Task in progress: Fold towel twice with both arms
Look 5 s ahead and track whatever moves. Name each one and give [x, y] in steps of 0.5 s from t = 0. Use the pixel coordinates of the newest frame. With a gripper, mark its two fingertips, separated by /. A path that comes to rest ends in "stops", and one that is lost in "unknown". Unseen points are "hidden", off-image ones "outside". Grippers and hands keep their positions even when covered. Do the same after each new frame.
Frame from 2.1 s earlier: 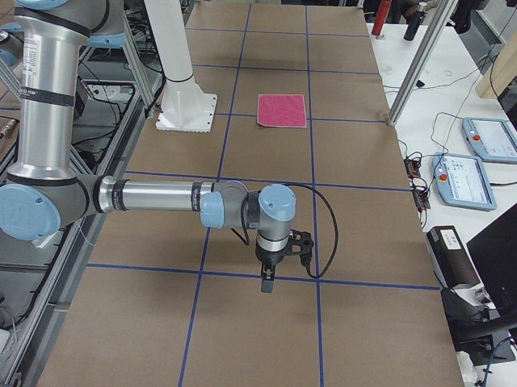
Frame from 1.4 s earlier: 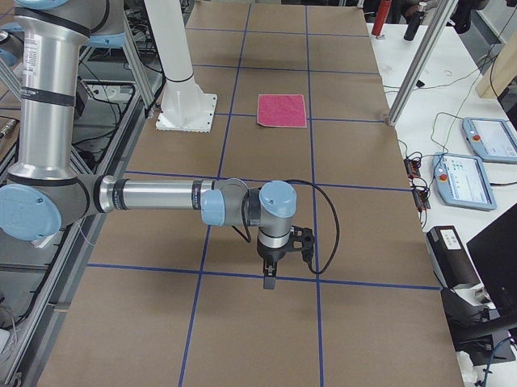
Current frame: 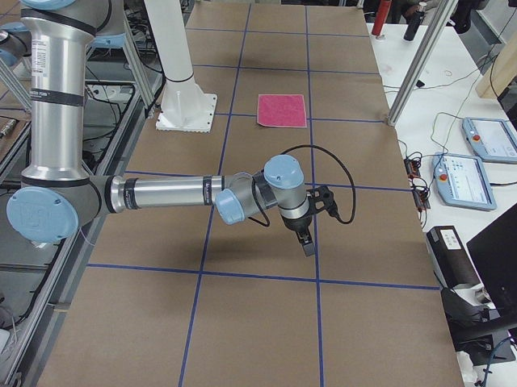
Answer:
robot's left gripper: outside outside [305, 14]/[297, 19] [302, 34]/[296, 37] [294, 59]/[291, 62] [285, 74]/[285, 78] stops
robot's right gripper: [300, 228]/[310, 252] [301, 209]/[312, 232] [306, 173]/[313, 195] [300, 139]/[303, 159] [291, 116]/[290, 134] [285, 106]/[279, 123] [276, 111]/[266, 125] [267, 111]/[257, 124] [267, 116]/[258, 125] [264, 117]/[257, 126] [262, 119]/[256, 125]

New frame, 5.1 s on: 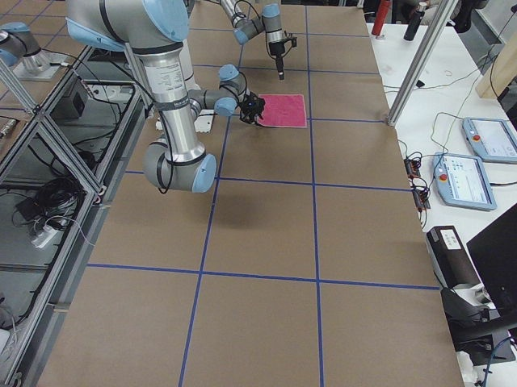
robot's left gripper: [282, 76]/[282, 80] [282, 76]/[282, 80] [282, 76]/[282, 80] [281, 77]/[281, 81] [273, 84]/[273, 87] [266, 90]/[267, 93] [264, 91]/[268, 93] [264, 91]/[268, 94] [261, 93]/[265, 96] [258, 94]/[262, 97] [258, 95]/[262, 98]

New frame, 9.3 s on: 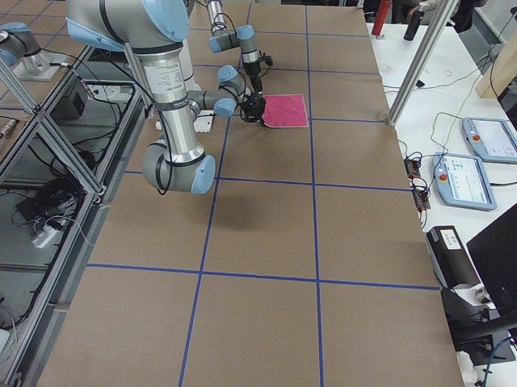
robot's left gripper: [258, 96]/[261, 99] [258, 97]/[261, 101] [259, 97]/[262, 101] [260, 98]/[263, 101] [262, 98]/[264, 100] [262, 97]/[264, 99] [262, 97]/[264, 99] [263, 98]/[263, 98] [262, 95]/[262, 96] [262, 94]/[262, 94] [271, 91]/[271, 91]
robot's right gripper: [263, 123]/[263, 123] [263, 123]/[263, 123] [263, 123]/[263, 123] [263, 123]/[263, 123] [263, 122]/[263, 122] [263, 122]/[263, 122] [263, 122]/[263, 122] [263, 122]/[263, 122] [265, 118]/[265, 118] [262, 115]/[262, 115] [270, 115]/[270, 115]

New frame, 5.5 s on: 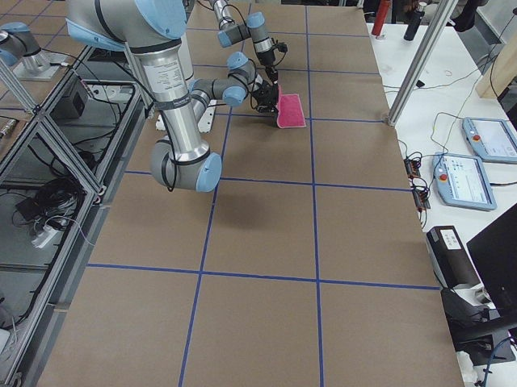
robot's left gripper: [278, 88]/[278, 89] [284, 92]/[284, 93] [290, 93]/[290, 93] [289, 93]/[289, 93] [291, 92]/[291, 92] [295, 92]/[295, 93] [300, 85]/[305, 89] [296, 82]/[302, 87] [299, 78]/[303, 82] [291, 82]/[296, 84] [285, 89]/[292, 89]
robot's right gripper: [278, 112]/[278, 112] [288, 112]/[288, 112] [293, 112]/[293, 112] [294, 111]/[294, 111] [295, 112]/[295, 112] [300, 111]/[298, 113] [312, 99]/[302, 110] [309, 96]/[299, 111] [307, 105]/[300, 120] [308, 112]/[304, 128] [307, 113]/[303, 129]

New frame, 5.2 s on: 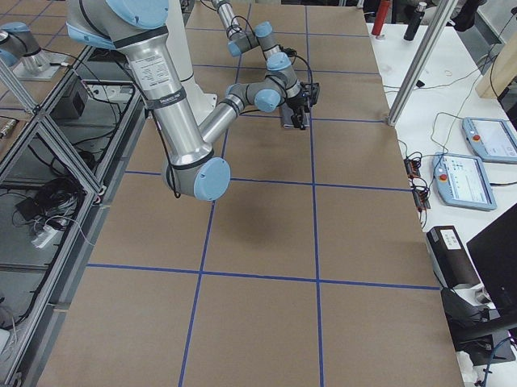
pink and grey towel: [294, 111] [294, 111] [294, 111] [294, 111] [294, 111] [294, 111] [294, 111] [296, 115] [297, 119] [300, 122] [301, 123]
robot's left gripper: [282, 91]/[290, 92] [279, 94]/[287, 95] [281, 95]/[286, 96] [281, 95]/[285, 96] [281, 95]/[285, 95] [282, 95]/[284, 95] [285, 95]/[285, 95] [289, 101]/[289, 101] [294, 110]/[294, 110] [299, 116]/[299, 116] [306, 115]/[306, 115]

